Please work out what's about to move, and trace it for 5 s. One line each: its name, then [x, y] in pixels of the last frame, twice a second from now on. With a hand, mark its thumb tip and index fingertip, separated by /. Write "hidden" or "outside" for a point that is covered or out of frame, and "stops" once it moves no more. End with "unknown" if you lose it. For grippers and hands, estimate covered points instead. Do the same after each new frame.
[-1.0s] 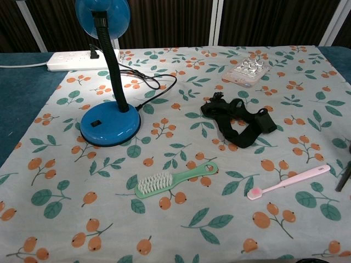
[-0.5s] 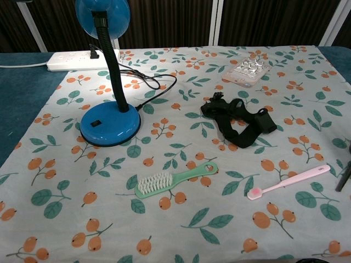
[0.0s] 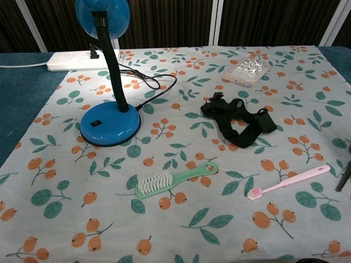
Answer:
left robot hand: outside outside outside [11, 120]/[41, 87] [46, 132]/[72, 106] [62, 137]/[88, 115] [67, 140]/[93, 119] [70, 142]/[97, 123] [71, 144]/[98, 124] [72, 141]/[98, 123] [57, 115]/[84, 87]

